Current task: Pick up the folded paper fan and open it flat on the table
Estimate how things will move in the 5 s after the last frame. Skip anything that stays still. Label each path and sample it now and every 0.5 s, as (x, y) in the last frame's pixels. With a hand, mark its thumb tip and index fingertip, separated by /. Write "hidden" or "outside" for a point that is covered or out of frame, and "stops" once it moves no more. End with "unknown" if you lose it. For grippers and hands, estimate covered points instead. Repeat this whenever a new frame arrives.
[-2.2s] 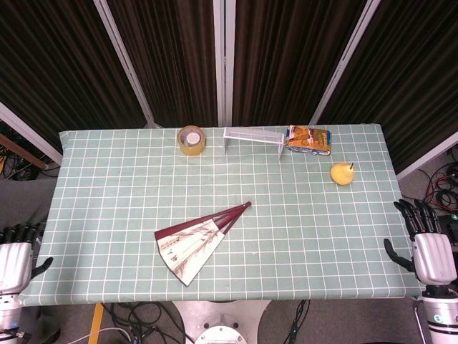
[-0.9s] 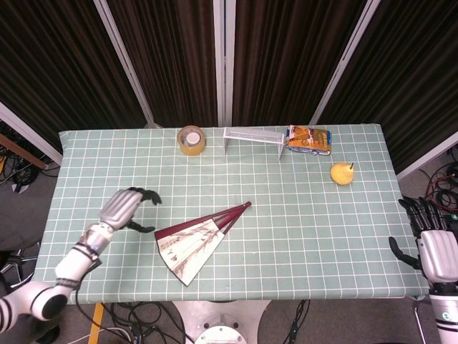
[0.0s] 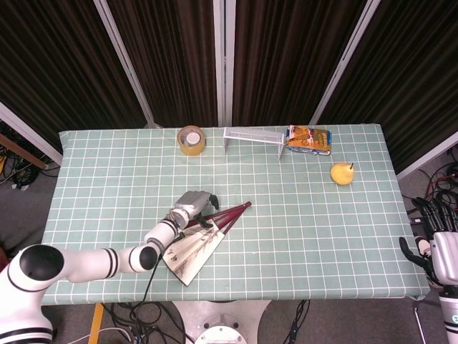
paper folding fan with dark red ribs: (195, 242) (195, 242) (193, 242) (191, 240) (191, 226) (193, 204) (193, 198) (199, 208) (209, 207) (213, 206) (216, 202)
left robot hand: (211, 226)/(218, 209) (217, 224)/(221, 209) (218, 225)/(223, 212) (219, 226)/(223, 214) (217, 215)/(218, 204) (206, 199)/(204, 189) (202, 194)/(197, 188) (210, 199)/(203, 193) (219, 201)/(212, 194) (222, 199)/(215, 191) (217, 198)/(211, 188)
right robot hand: (401, 238)/(412, 200) (404, 239)/(416, 201) (406, 239)/(418, 202) (406, 240)/(419, 202) (398, 238)/(409, 200) (364, 232)/(365, 193) (305, 220)/(297, 183) (260, 210)/(248, 178) (241, 211)/(231, 182) (235, 208)/(232, 183) (238, 199)/(234, 184)

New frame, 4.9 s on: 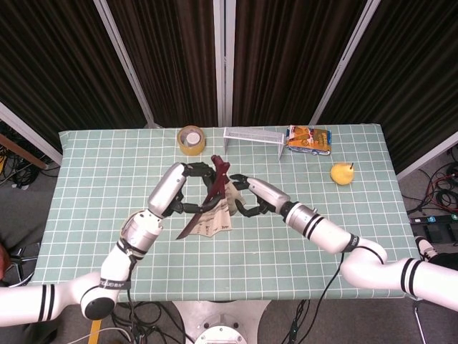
paper folding fan with dark red ribs: (215, 204) (220, 195) (209, 193) (210, 188) (216, 182) (219, 181) (223, 186) (231, 190) (228, 193) (229, 194) (233, 198)
left robot hand: (218, 198)/(213, 188) (211, 197)/(205, 186) (200, 202)/(196, 192) (185, 206)/(188, 196) (184, 213)/(191, 196) (186, 219)/(192, 207) (188, 224)/(194, 217) (185, 223)/(194, 214) (178, 223)/(187, 211) (170, 232)/(186, 209) (159, 239)/(177, 199)
right robot hand: (236, 201)/(233, 185) (248, 191)/(236, 178) (260, 180)/(248, 171) (270, 178)/(260, 171) (283, 183)/(274, 174) (291, 189)/(282, 181) (296, 197)/(288, 190) (303, 207)/(295, 198) (309, 216)/(301, 207) (314, 222)/(304, 205) (322, 231)/(313, 197)

